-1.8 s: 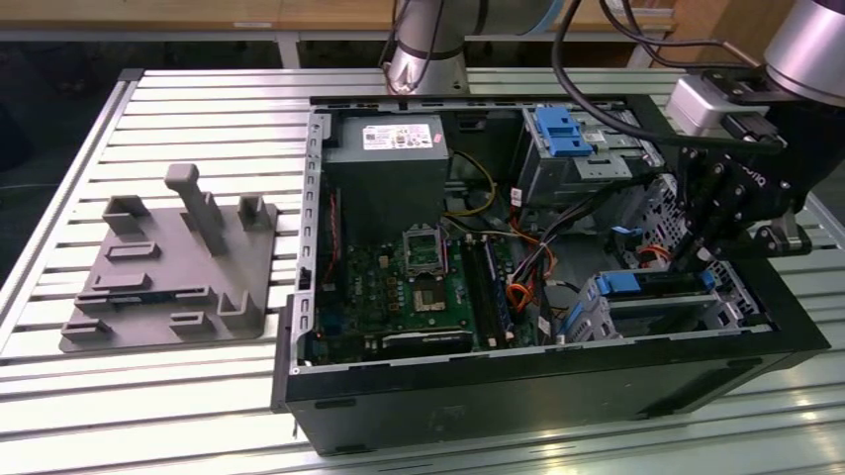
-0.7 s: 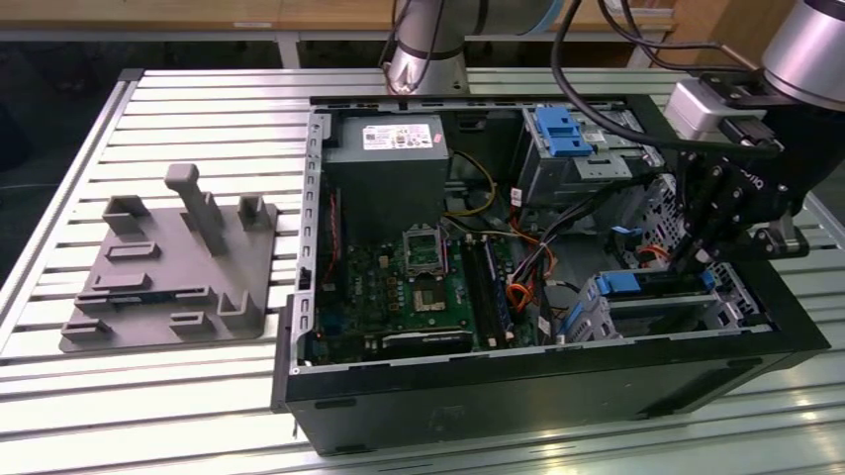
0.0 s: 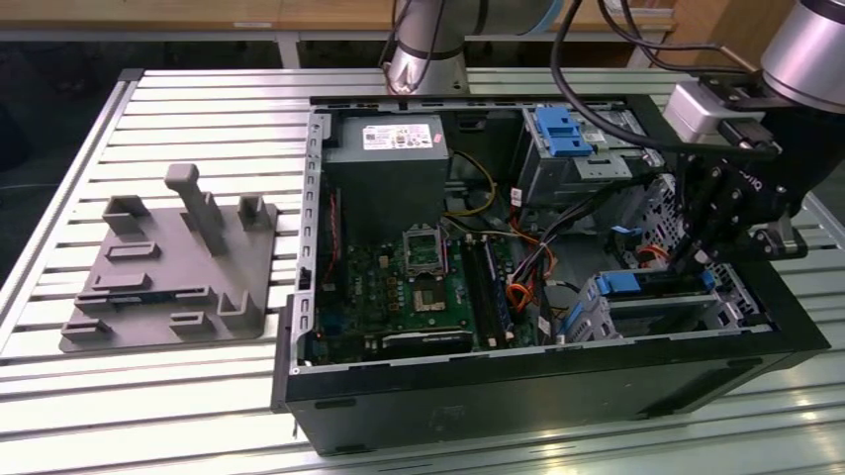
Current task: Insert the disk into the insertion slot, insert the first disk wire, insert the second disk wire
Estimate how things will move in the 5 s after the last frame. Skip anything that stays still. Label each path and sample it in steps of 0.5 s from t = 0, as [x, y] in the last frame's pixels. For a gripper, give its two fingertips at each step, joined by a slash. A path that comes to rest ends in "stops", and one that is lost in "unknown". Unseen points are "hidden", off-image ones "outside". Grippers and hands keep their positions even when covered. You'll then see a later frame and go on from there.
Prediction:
gripper: [680, 264]/[684, 270] [679, 265]/[683, 271] [678, 266]/[682, 272] [678, 267]/[681, 273] [677, 269]/[681, 275] [678, 272]/[682, 277] [676, 265]/[686, 281] [681, 258]/[693, 275] [693, 243]/[706, 260] [705, 229]/[719, 247] [706, 228]/[720, 246]

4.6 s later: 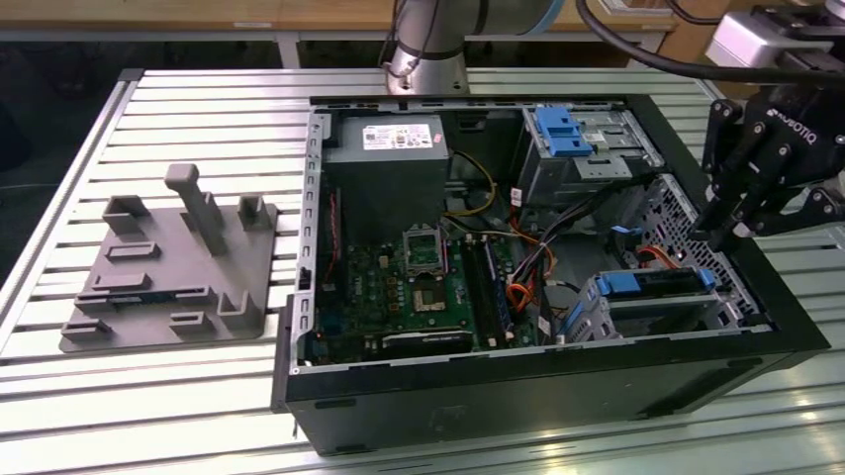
gripper: [705, 229]/[719, 246] [706, 228]/[720, 245] [706, 228]/[720, 245] [706, 227]/[720, 245] [698, 215]/[711, 231] [686, 211]/[700, 226] [664, 215]/[677, 231] [652, 216]/[664, 231] [651, 216]/[663, 231] [636, 213]/[647, 228] [626, 215]/[637, 229]

